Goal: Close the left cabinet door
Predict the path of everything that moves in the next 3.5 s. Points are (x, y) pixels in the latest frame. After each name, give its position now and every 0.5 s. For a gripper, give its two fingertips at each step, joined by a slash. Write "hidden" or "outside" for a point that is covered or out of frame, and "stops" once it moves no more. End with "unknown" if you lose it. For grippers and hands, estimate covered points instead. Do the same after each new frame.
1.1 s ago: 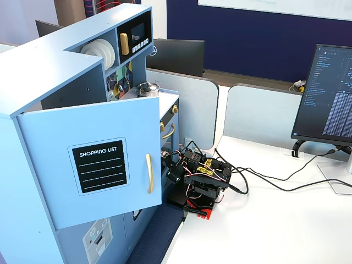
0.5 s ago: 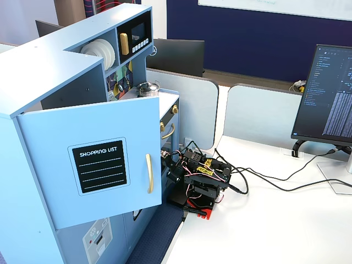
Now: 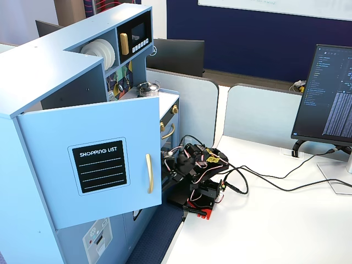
blue cabinet door with shopping list: (97, 160) (97, 160) (97, 159) (95, 157) (89, 149) (71, 142) stops
black robot gripper: (156, 189)/(161, 193) (171, 201)/(177, 204) (178, 212)/(186, 215) (154, 213)/(161, 219) (124, 193)/(129, 202) (105, 168)/(108, 175) (122, 176)/(125, 183) (157, 186)/(160, 188)

